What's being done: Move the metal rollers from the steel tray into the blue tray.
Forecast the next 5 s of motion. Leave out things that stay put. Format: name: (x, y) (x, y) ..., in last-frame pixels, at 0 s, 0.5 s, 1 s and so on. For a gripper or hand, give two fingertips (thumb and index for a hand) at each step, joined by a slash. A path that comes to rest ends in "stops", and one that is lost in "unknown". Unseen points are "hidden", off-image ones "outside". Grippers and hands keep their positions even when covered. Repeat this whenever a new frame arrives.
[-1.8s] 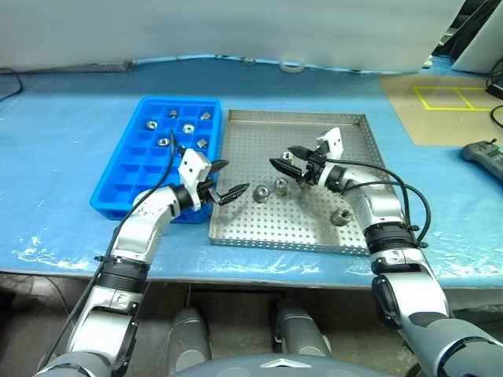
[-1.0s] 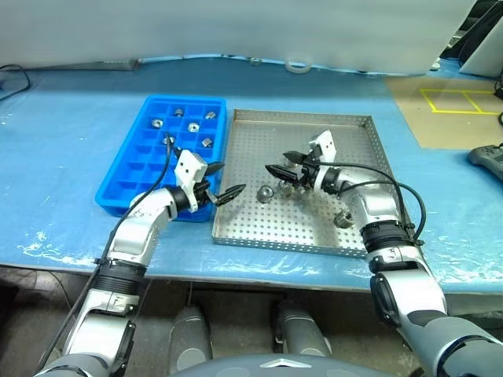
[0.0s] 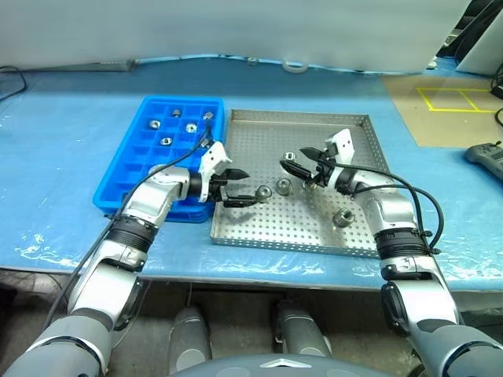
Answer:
metal roller: (263, 193) (260, 193) (259, 194) (233, 126) (150, 131) (133, 142) hidden (134, 157) (134, 158) stops
left gripper: (250, 175)/(259, 200) (264, 168)/(273, 193) (258, 185)/(266, 211) (236, 126)/(245, 130) (152, 134)/(162, 131) (131, 144)/(144, 139) (164, 128)/(185, 131) (232, 137)/(251, 153) (270, 162)/(285, 182) (285, 172)/(292, 182) (286, 171)/(293, 180)
right gripper: (299, 149)/(280, 161) (303, 151)/(282, 163) (306, 152)/(285, 164) (303, 156)/(281, 165) (285, 149)/(265, 162) (281, 150)/(262, 163) (290, 140)/(271, 149) (311, 121)/(295, 124) (315, 118)/(300, 119) (306, 124)/(290, 128) (303, 129)/(286, 133)

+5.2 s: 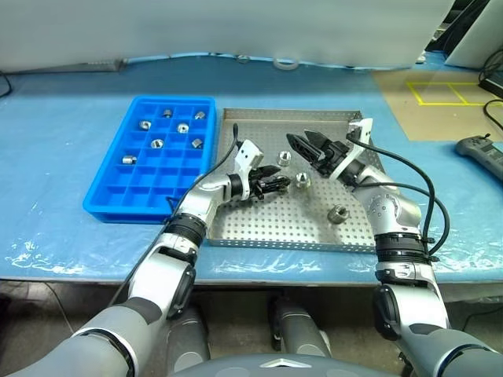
metal roller: (281, 185) (288, 182) (288, 176) (288, 170) (291, 169) (294, 167) (295, 167) (293, 167) (290, 163) (285, 153) (281, 154)
metal roller: (284, 158) (283, 158) (283, 158) (284, 159) (285, 158) (287, 157) (287, 157) (285, 157) (281, 153) (271, 144) (268, 142)
metal roller: (303, 180) (302, 179) (303, 179) (305, 180) (304, 180) (302, 179) (302, 179) (300, 178) (299, 178) hidden (286, 170)
left gripper: (281, 168)/(291, 181) (296, 173)/(307, 188) (292, 172)/(300, 183) (289, 172)/(294, 177) (286, 165)/(293, 174) (279, 155)/(290, 171) (275, 153)/(290, 167) (272, 144)/(288, 156) (261, 136)/(278, 144) (262, 143)/(278, 145) (266, 143)/(278, 146)
right gripper: (303, 130)/(286, 134) (314, 131)/(296, 134) (309, 130)/(291, 133) (304, 128)/(286, 132) (303, 128)/(285, 133) (302, 129)/(283, 134) (305, 136)/(285, 140) (310, 147)/(288, 151) (302, 152)/(281, 158) (291, 146)/(273, 156) (285, 148)/(268, 158)

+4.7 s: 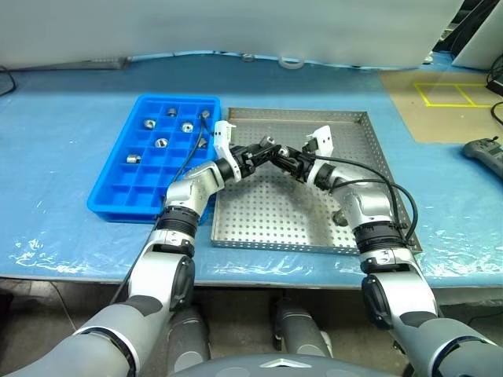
metal roller: (134, 159) (132, 159) (131, 159) hidden (144, 152) (145, 152) hidden (140, 154) stops
metal roller: (283, 153) (280, 154) (275, 151) (266, 146) (258, 150) (259, 152) (250, 151) (243, 133) (239, 128) (236, 133) (173, 136)
metal roller: (267, 143) (269, 141) (224, 129) (129, 139) (102, 182) (129, 187) (126, 188) stops
metal roller: (288, 170) (285, 170) (281, 167) (272, 164) (265, 168) (266, 170) (257, 169) hidden hidden hidden hidden
left gripper: (263, 145)/(280, 147) (268, 142)/(277, 145) (225, 127)/(230, 131) (128, 138)/(136, 138) (93, 180)/(107, 177) (102, 177)/(123, 173) (160, 163)/(183, 162) (212, 154)/(234, 157) (236, 147)/(259, 157) (241, 147)/(258, 156) (179, 143)/(191, 143)
right gripper: (287, 147)/(270, 158) (284, 148)/(266, 157) (279, 145)/(261, 152) (267, 140)/(251, 146) (259, 144)/(243, 151) (260, 146)/(244, 153) (250, 145)/(235, 152) (238, 109)/(231, 117) (230, 96)/(228, 104) (227, 103)/(226, 111) (238, 102)/(237, 110)

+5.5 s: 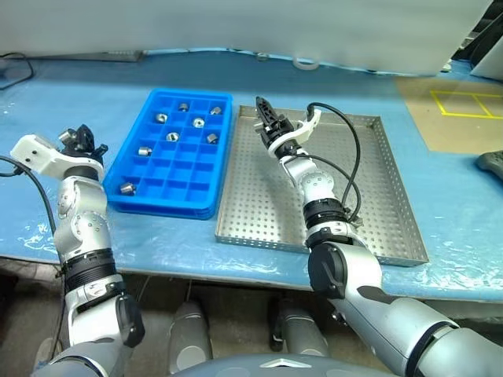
metal roller: (68, 137) (126, 146) (144, 160) (157, 170) (156, 170) (156, 169) (156, 169) (157, 168) (156, 168) hidden (152, 170)
metal roller: (259, 127) (256, 127) (250, 132) (236, 134) (228, 122) (220, 111) (230, 108) (235, 119) (234, 125) (238, 135) (233, 141)
metal roller: hidden hidden hidden hidden hidden (230, 119) (231, 115) hidden (246, 124) (248, 135) hidden
left gripper: (73, 132)/(84, 125) (130, 145)/(143, 139) (131, 145)/(148, 141) (137, 133)/(157, 131) (173, 135)/(187, 135) (208, 136)/(216, 140) (219, 132)/(224, 137) (217, 136)/(222, 141) (206, 137)/(210, 141) (209, 130)/(214, 135) (238, 132)/(242, 141)
right gripper: (258, 97)/(256, 104) (254, 98)/(253, 106) (245, 103)/(243, 110) (227, 110)/(225, 115) (217, 106)/(213, 110) (206, 103)/(201, 106) (205, 108)/(198, 109) (206, 116)/(199, 118) (216, 128)/(207, 133) (232, 141)/(221, 147) (230, 146)/(219, 153)

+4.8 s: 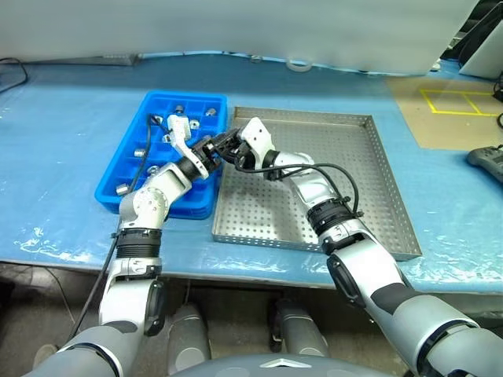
metal roller: (233, 138) (208, 137) (114, 116) (159, 152) (174, 162) (176, 172) (174, 176) (176, 175) (179, 174) (177, 174) hidden
metal roller: hidden hidden (240, 126) (236, 128) (233, 136) (220, 152) (213, 162) hidden hidden hidden (235, 126)
left gripper: (237, 130)/(240, 138) (210, 127)/(216, 135) (106, 102)/(113, 105) (154, 145)/(170, 145) (170, 156)/(188, 158) (147, 154)/(166, 151) (135, 152)/(155, 150) (133, 146)/(153, 142) (147, 137)/(166, 135) (175, 127)/(195, 128) (231, 130)/(238, 137)
right gripper: (229, 144)/(218, 151) (229, 141)/(219, 148) (222, 114)/(212, 120) (217, 116)/(208, 123) (215, 125)/(206, 134) (204, 142)/(194, 151) (197, 151)/(189, 160) (208, 146)/(198, 155) (229, 135)/(215, 145) (245, 126)/(228, 134) (218, 95)/(215, 100)

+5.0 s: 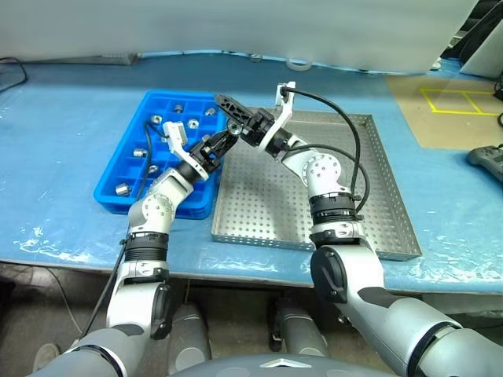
metal roller: hidden (174, 175) (174, 175) (178, 174) (181, 173) (182, 174) (178, 174) (186, 172) (182, 173) hidden hidden
metal roller: (235, 126) (241, 130) (235, 131) (212, 132) (190, 133) (175, 137) (186, 154) (194, 153) (190, 153) (190, 153) hidden
left gripper: (231, 130)/(238, 137) (248, 144)/(251, 146) (239, 132)/(243, 136) (214, 134)/(219, 135) (188, 135)/(195, 134) (171, 139)/(180, 136) (170, 142)/(189, 139) (180, 137)/(200, 144) (196, 145)/(214, 154) (200, 151)/(219, 160) (203, 148)/(222, 159)
right gripper: (218, 95)/(215, 100) (226, 97)/(225, 104) (221, 103)/(219, 108) (215, 107)/(212, 111) (209, 111)/(206, 115) (205, 115)/(202, 118) (211, 117)/(207, 121) (281, 166)/(275, 184) (318, 189)/(314, 209) (349, 195)/(345, 214) (350, 210)/(343, 229)
human hand: outside outside outside outside outside outside outside outside (149, 130)/(163, 123) (181, 156)/(195, 150) (180, 151)/(191, 149)

